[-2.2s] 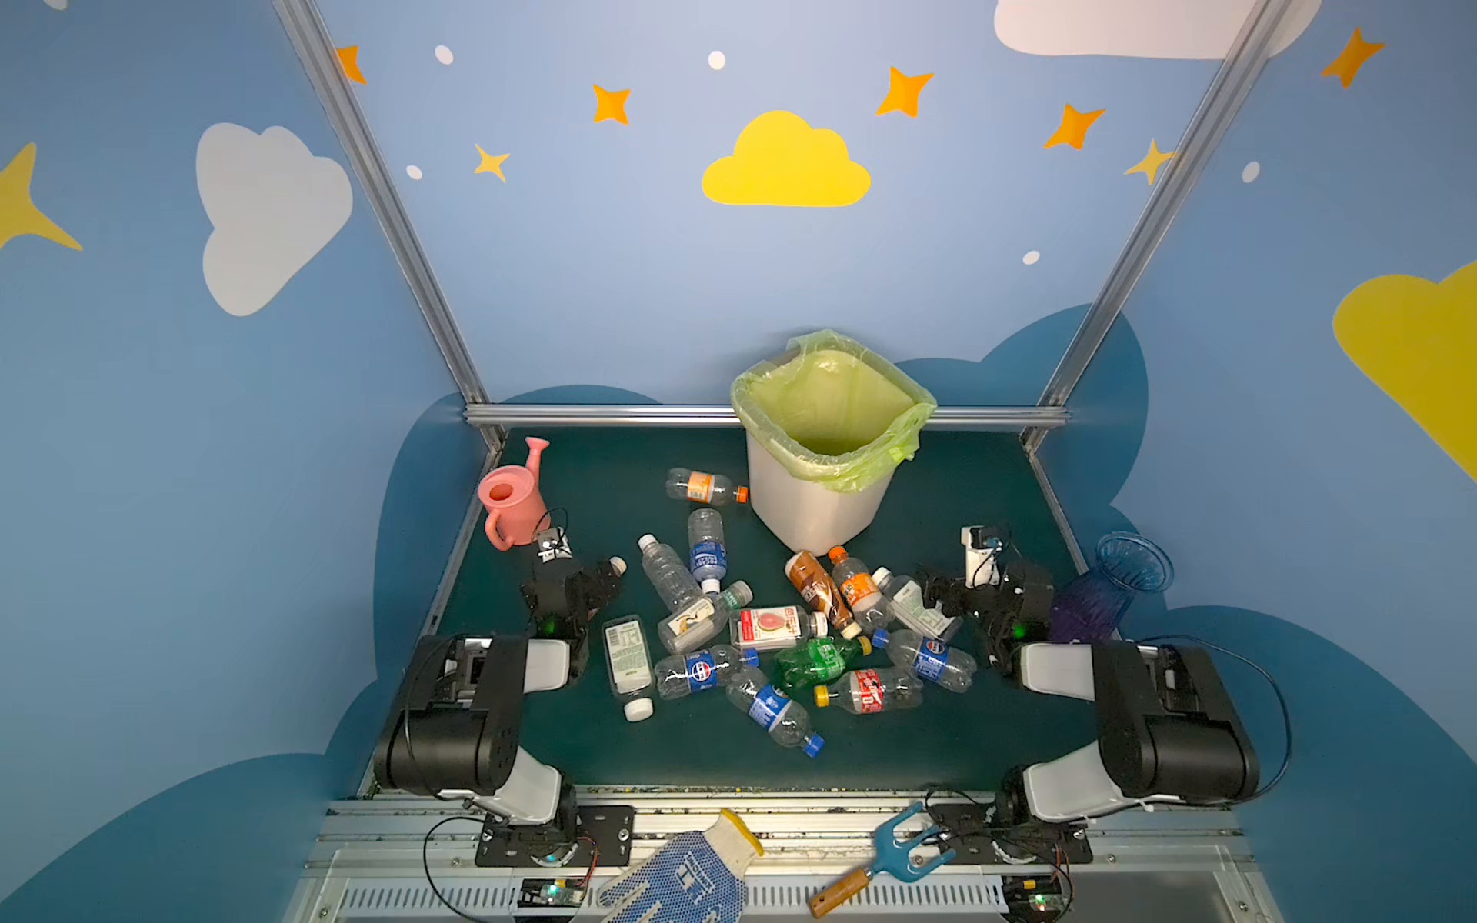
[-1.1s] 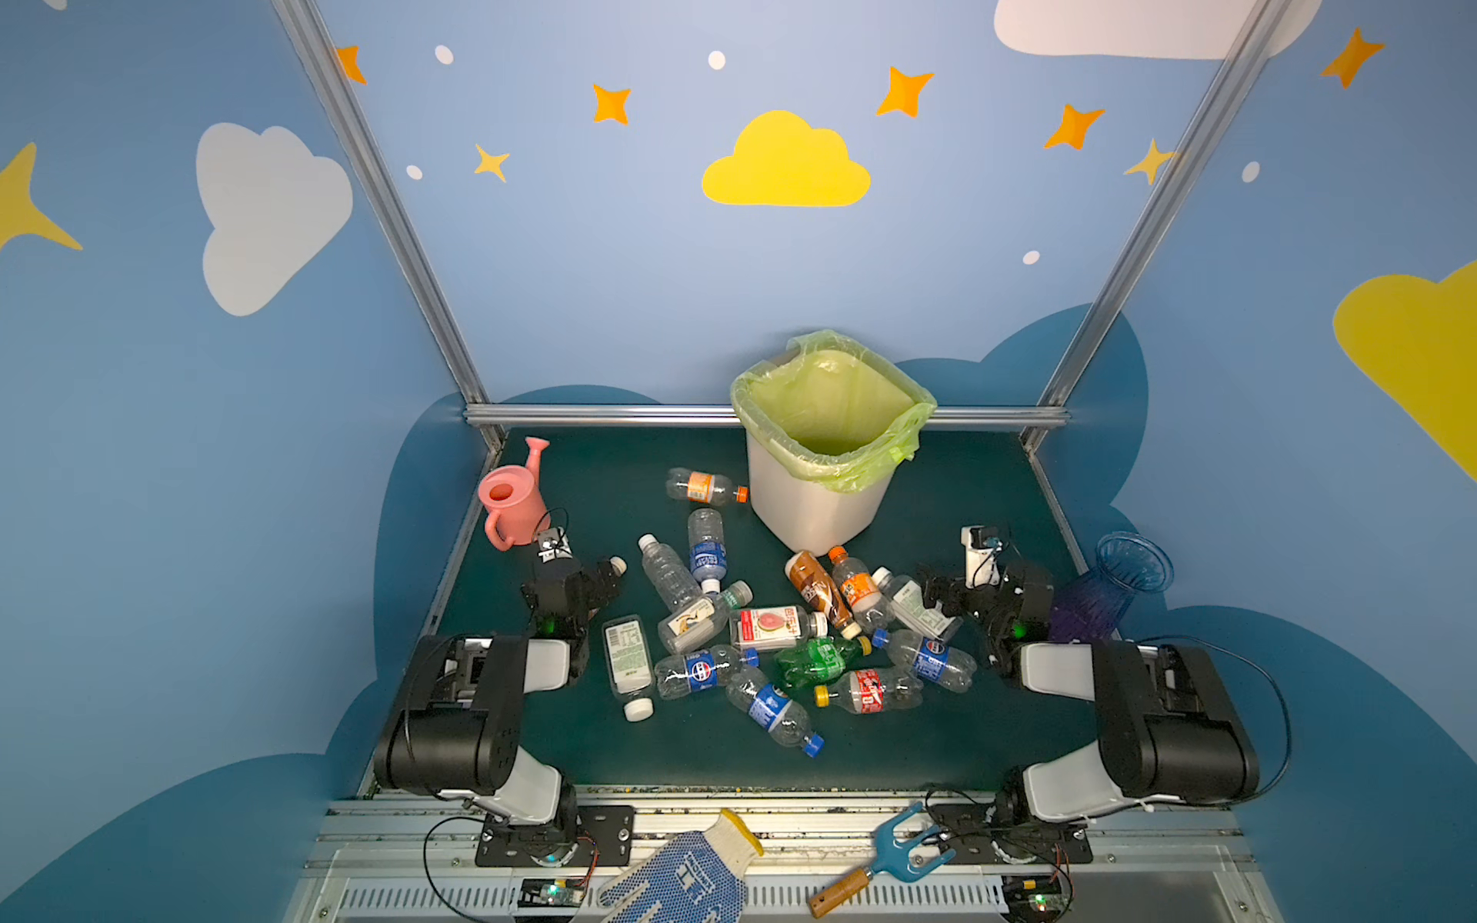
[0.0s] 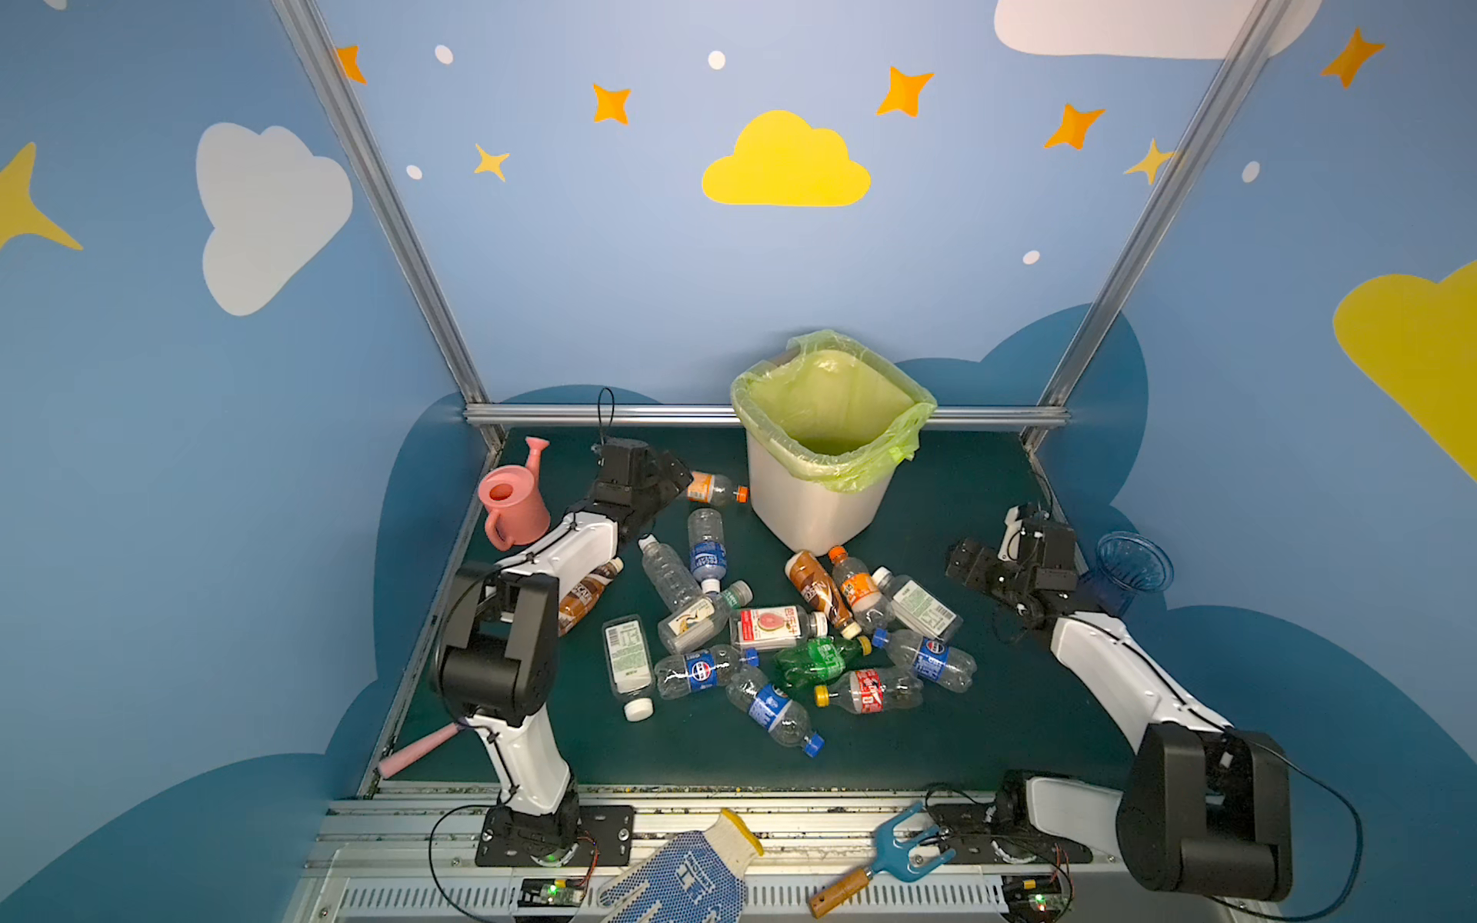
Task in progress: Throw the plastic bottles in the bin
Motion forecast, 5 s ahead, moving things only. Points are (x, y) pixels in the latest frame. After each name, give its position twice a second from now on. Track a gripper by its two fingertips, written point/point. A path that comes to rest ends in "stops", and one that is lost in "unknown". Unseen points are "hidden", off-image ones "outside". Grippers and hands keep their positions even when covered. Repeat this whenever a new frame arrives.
orange-label bottle with orange cap: (704, 487) (704, 487) (704, 487) (703, 487) (699, 487) (676, 442) (704, 365) hidden hidden hidden hidden
left gripper: (672, 457)/(690, 480) (692, 463)/(700, 494) (696, 466)/(698, 499) (704, 467)/(698, 500) (706, 471)/(692, 496) (679, 425)/(668, 455) (693, 326)/(698, 353) (777, 335)/(806, 340) (735, 407)/(757, 417) (678, 487)/(697, 503) (620, 557)/(641, 579)
right gripper: (962, 542)/(949, 570) (973, 543)/(958, 571) (992, 545)/(975, 574) (1006, 549)/(987, 579) (1011, 556)/(990, 586) (1011, 555)/(990, 585) (1007, 551)/(987, 581) (995, 543)/(979, 573) (981, 549)/(968, 577) (972, 562)/(959, 589) (968, 570)/(954, 598)

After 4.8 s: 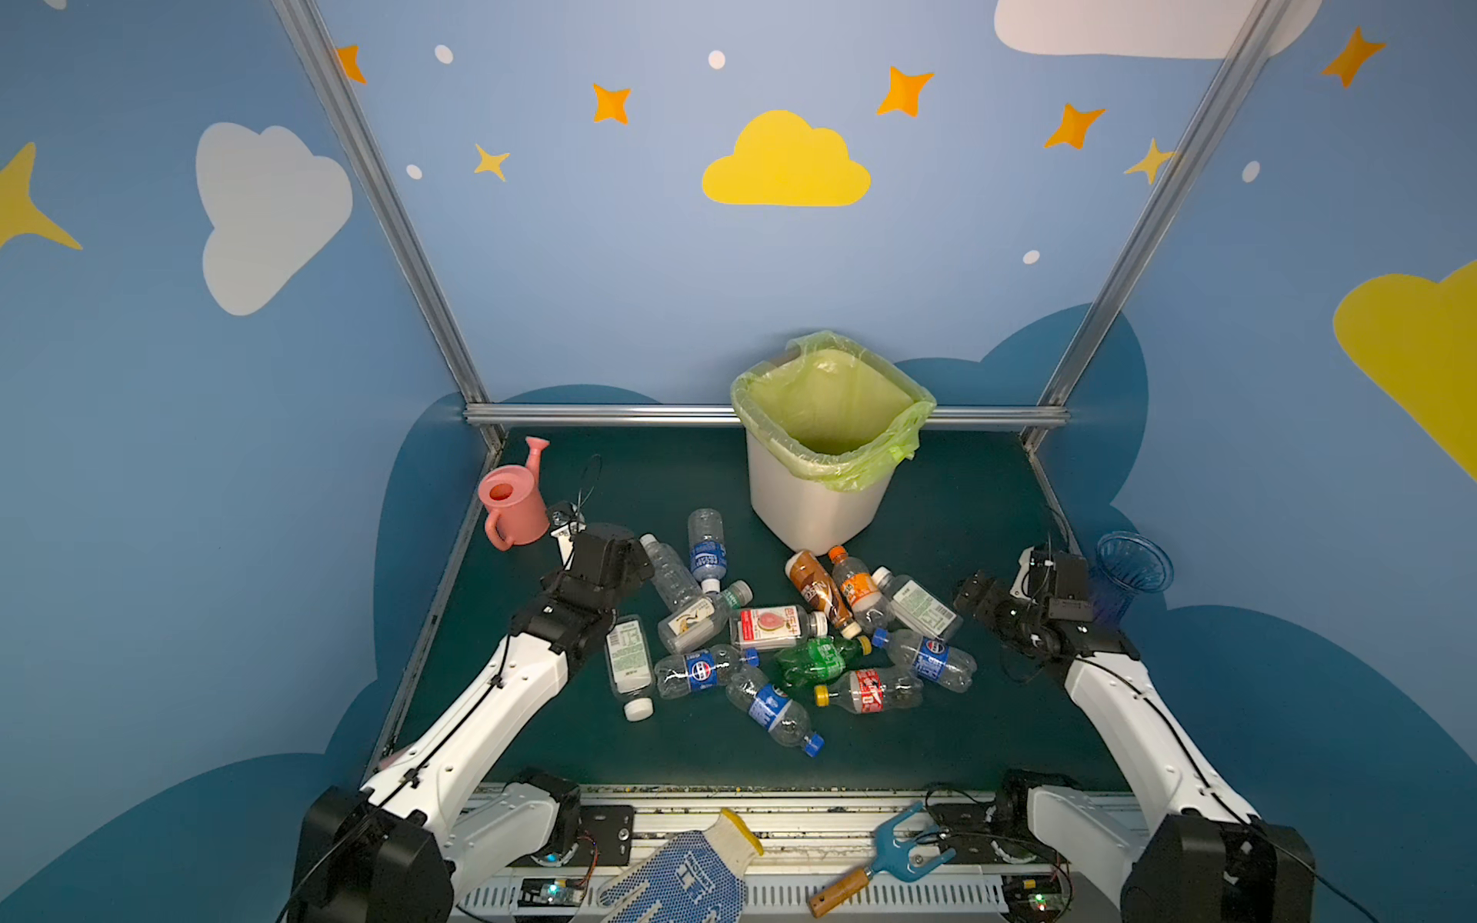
brown coffee bottle: hidden hidden (580, 597) (587, 593) (593, 583) (594, 523) (690, 382) (835, 415) hidden hidden hidden
left gripper: (632, 545)/(651, 565) (597, 579)/(623, 602) (591, 581)/(628, 597) (586, 577)/(625, 595) (584, 574)/(616, 583) (583, 518)/(613, 520) (664, 368)/(695, 363) (734, 342)/(783, 345) (676, 383)/(731, 388) (675, 514)/(696, 526) (655, 533)/(676, 561)
right gripper: (969, 575)/(955, 602) (965, 563)/(951, 590) (965, 558)/(951, 586) (969, 558)/(953, 586) (972, 558)/(956, 586) (979, 558)/(961, 585) (988, 549)/(969, 578) (989, 546)/(970, 576) (975, 561)/(958, 589) (948, 599)/(933, 623) (912, 647)/(905, 682)

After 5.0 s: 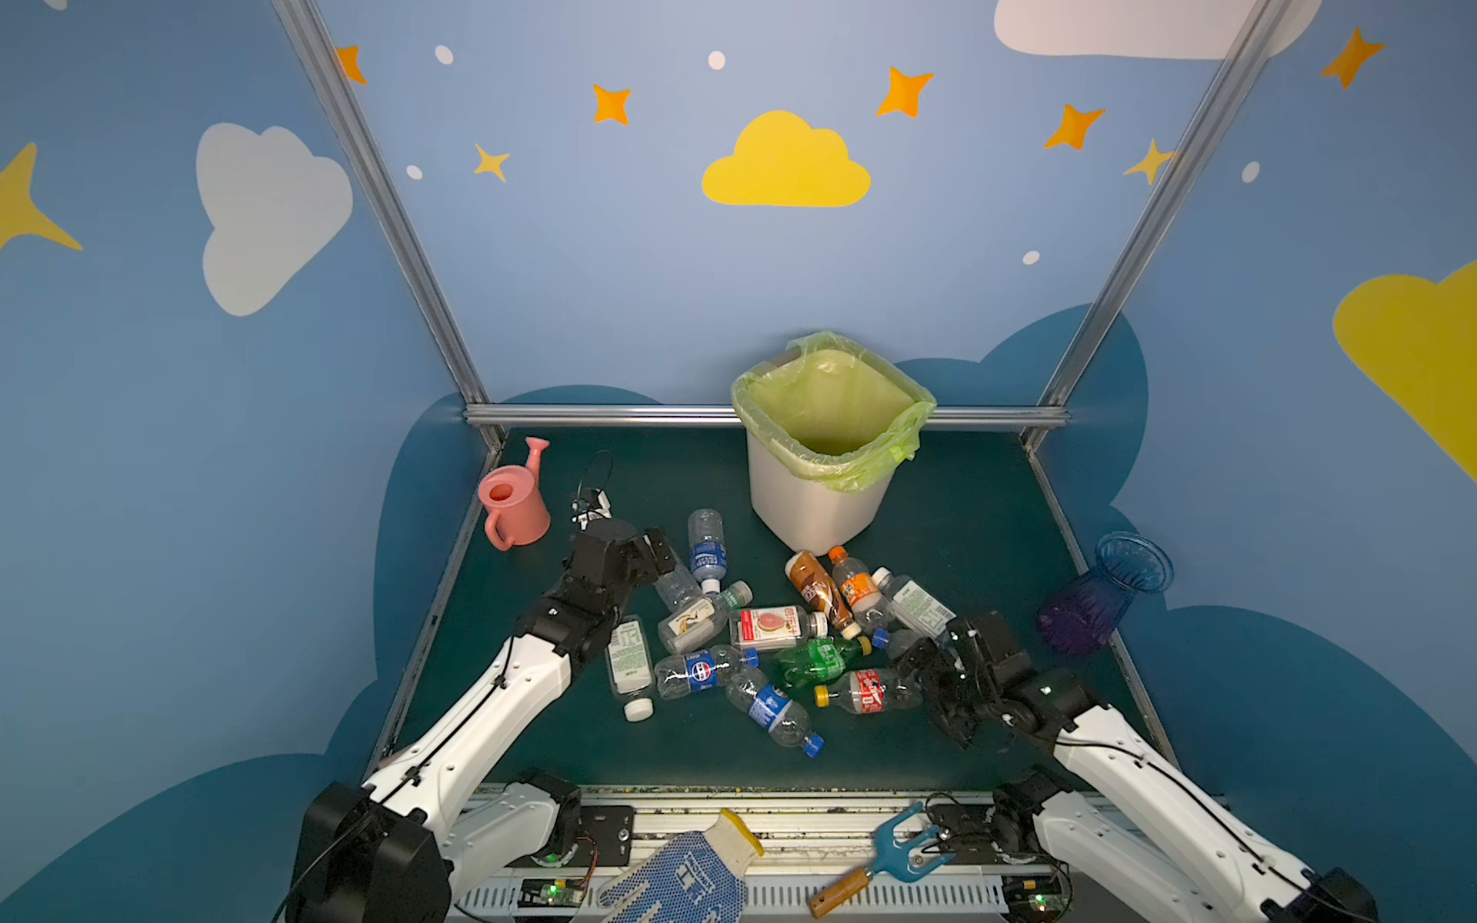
red-label bottle with yellow cap: (872, 690) (870, 688) (868, 687) (874, 662) (925, 529) (1041, 362) hidden hidden hidden hidden hidden
left gripper: (655, 533)/(676, 561) (649, 540)/(667, 568) (644, 541)/(663, 570) (636, 545)/(654, 573) (631, 550)/(648, 578) (627, 559)/(643, 586) (620, 578)/(638, 603) (632, 571)/(648, 598) (653, 547)/(662, 576) (672, 542)/(666, 574) (672, 542)/(657, 571)
right gripper: (914, 646)/(905, 681) (882, 660)/(902, 706) (879, 658)/(900, 699) (882, 634)/(904, 667) (926, 501)/(945, 543) (1022, 335)/(1041, 397) (965, 335)/(977, 399) (957, 416)/(961, 464) (977, 537)/(964, 568) (993, 565)/(977, 592) (1001, 563)/(984, 590)

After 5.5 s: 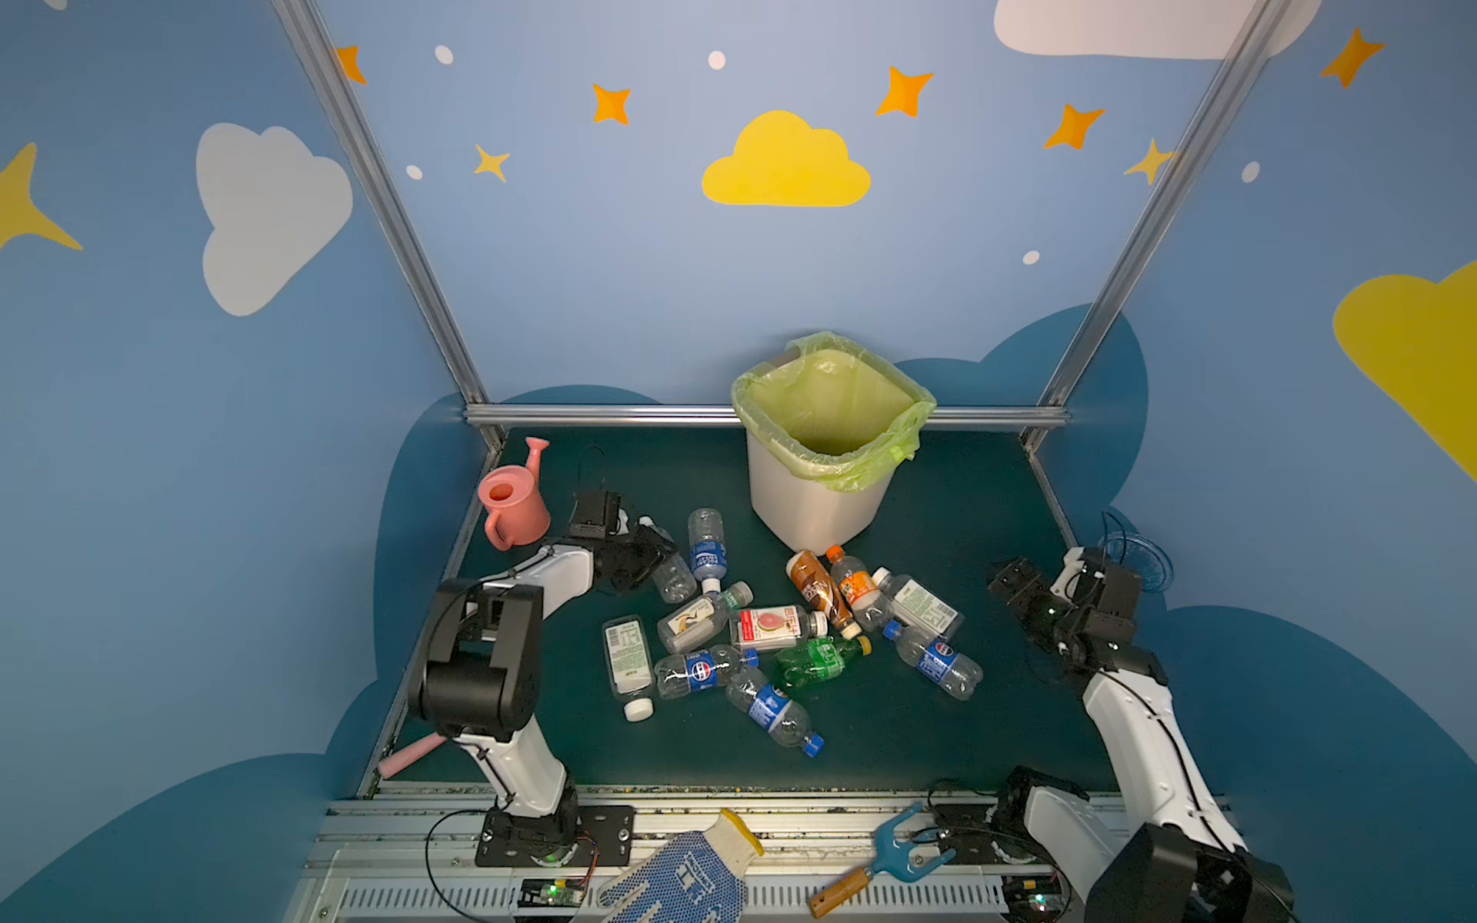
clear unlabeled bottle: (665, 561) (620, 399) (813, 390) (817, 426) (820, 432) stops
blue-label bottle with white cap: (706, 549) (706, 549) (706, 549) (706, 549) (706, 549) (706, 549) (704, 549) (649, 470) (668, 354) (831, 448) hidden
left gripper: (672, 542)/(649, 568) (623, 380)/(613, 410) (760, 344)/(800, 343) (685, 338)/(745, 335) (703, 437)/(717, 441) (722, 535)/(690, 547) (722, 542)/(690, 549) (663, 458)/(636, 482) (689, 337)/(660, 372) (785, 373)/(815, 376) (723, 466)/(744, 480)

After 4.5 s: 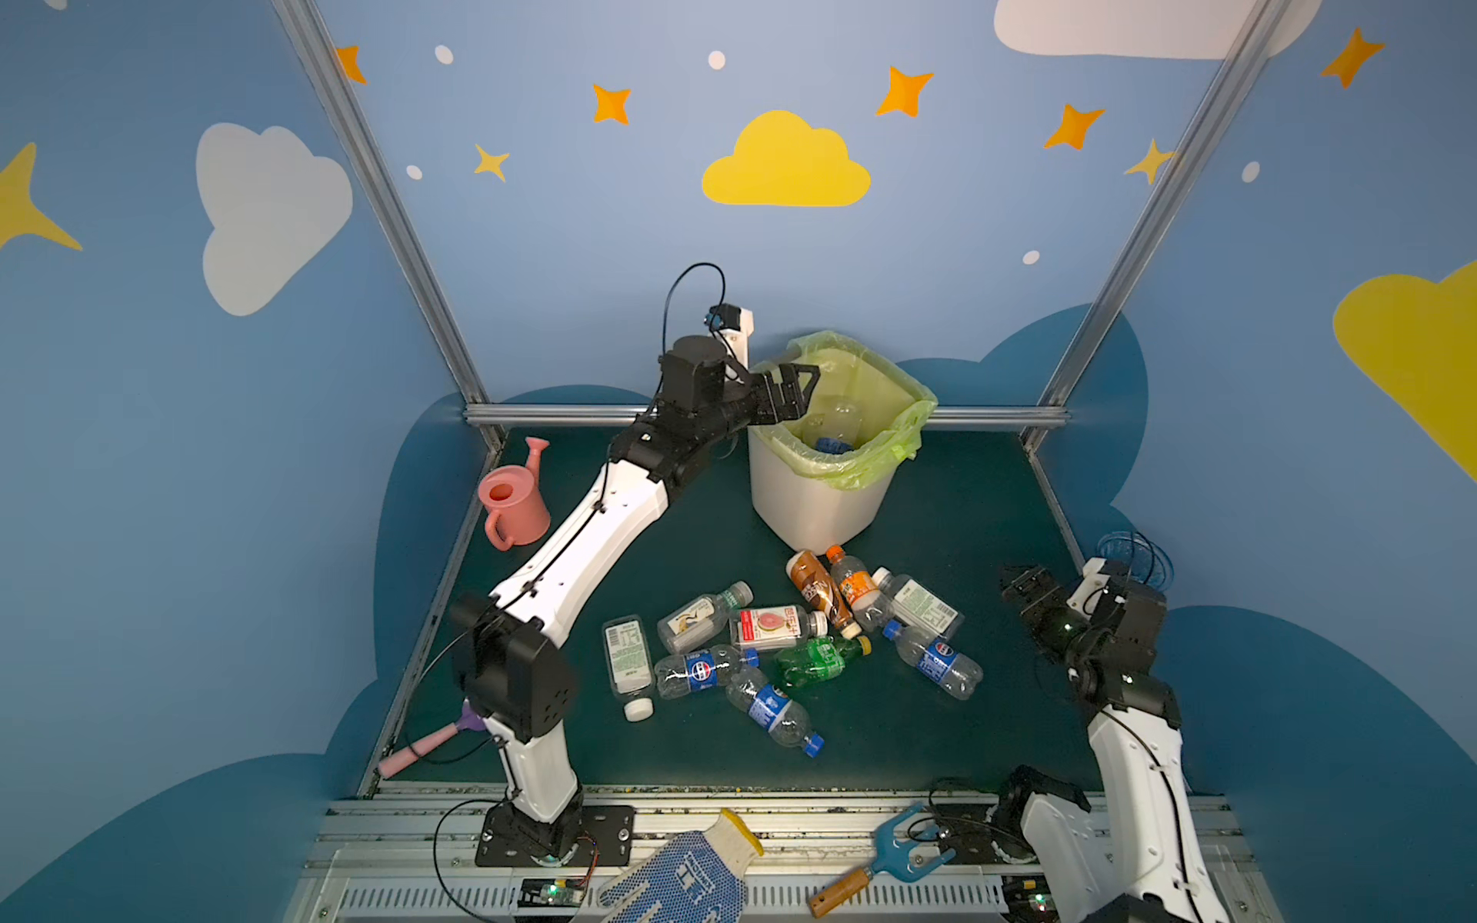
square bottle with pale green label: (628, 665) (628, 665) (628, 665) (628, 665) (628, 665) (623, 646) (608, 590) (600, 330) hidden hidden hidden
left gripper: (789, 367)/(819, 369) (727, 460)/(749, 473) (664, 552)/(679, 577) (659, 609)/(641, 641) (659, 634)/(615, 659) (647, 627)/(607, 646) (627, 571)/(592, 596) (619, 297)/(589, 346) (797, 301)/(823, 308) (745, 377)/(775, 372) (707, 509)/(720, 529)
right gripper: (1018, 570)/(1004, 595) (1013, 574)/(999, 599) (1009, 579)/(995, 602) (1005, 581)/(992, 605) (1002, 581)/(990, 605) (1002, 581)/(990, 605) (1004, 581)/(990, 605) (1015, 577)/(1001, 600) (1020, 575)/(1006, 600) (1017, 579)/(1004, 605) (991, 613)/(987, 646)

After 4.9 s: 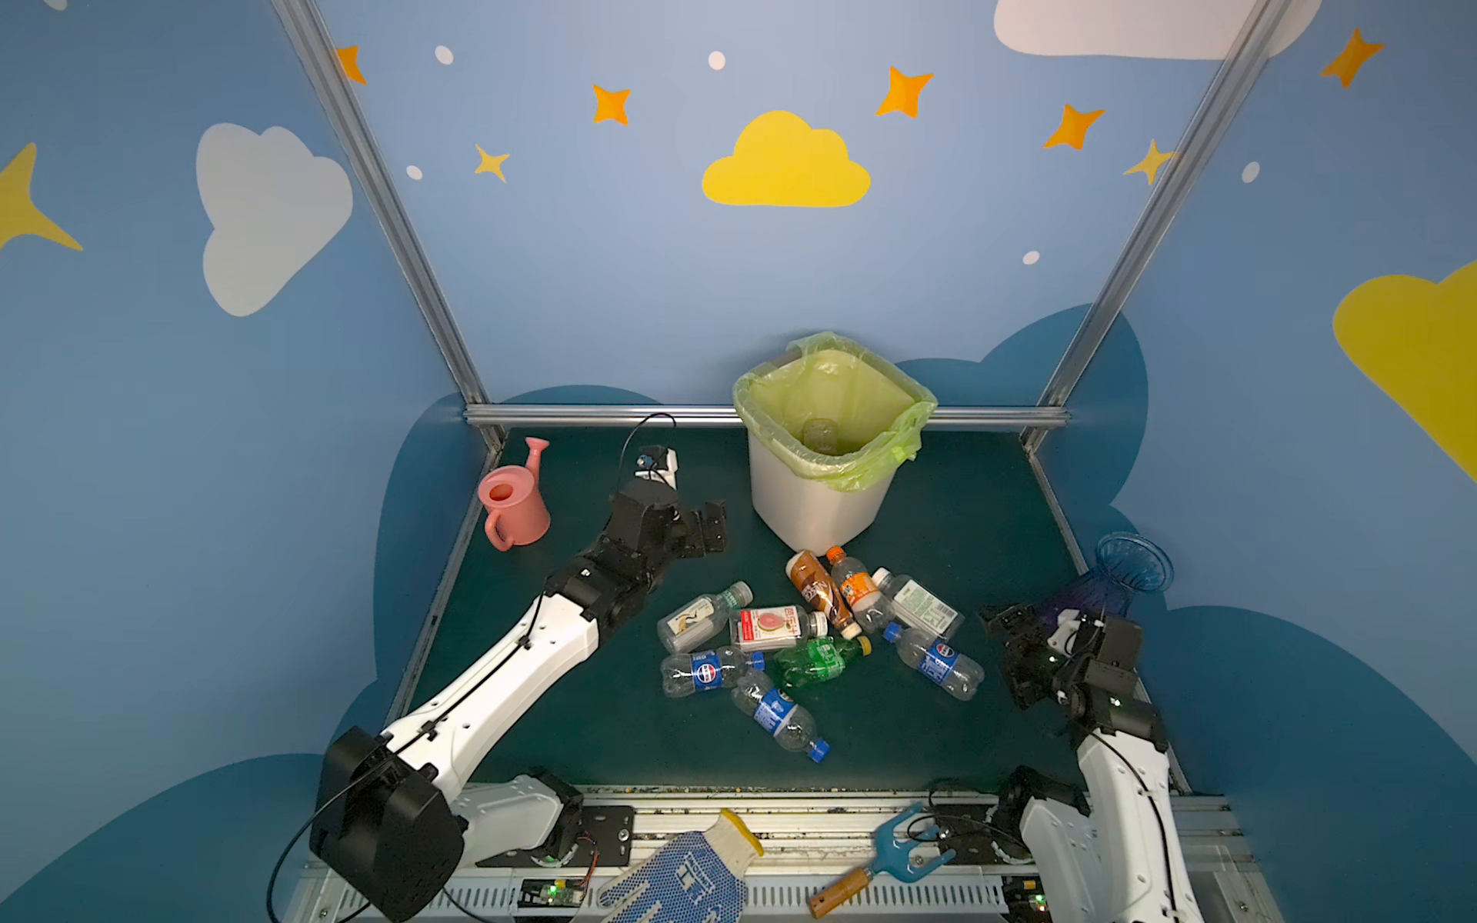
blue-label bottle with blue cap: (935, 660) (919, 669) (920, 666) (921, 662) (931, 663) (949, 668) (1004, 575) (1092, 420) (824, 399) (808, 434) (808, 434)
left gripper: (711, 505)/(725, 524) (681, 535)/(692, 563) (677, 537)/(689, 565) (673, 540)/(686, 568) (670, 544)/(684, 571) (666, 548)/(680, 576) (657, 554)/(672, 583) (655, 554)/(669, 586) (662, 558)/(676, 593) (695, 570)/(699, 607) (722, 593)/(715, 625)
right gripper: (995, 609)/(990, 637) (969, 639)/(967, 704) (964, 642)/(957, 705) (948, 640)/(946, 699) (948, 640)/(947, 690) (960, 645)/(963, 688) (1001, 555)/(1013, 600) (1078, 402)/(1089, 459) (849, 346)/(868, 381) (976, 344)/(988, 415) (979, 498)/(962, 528)

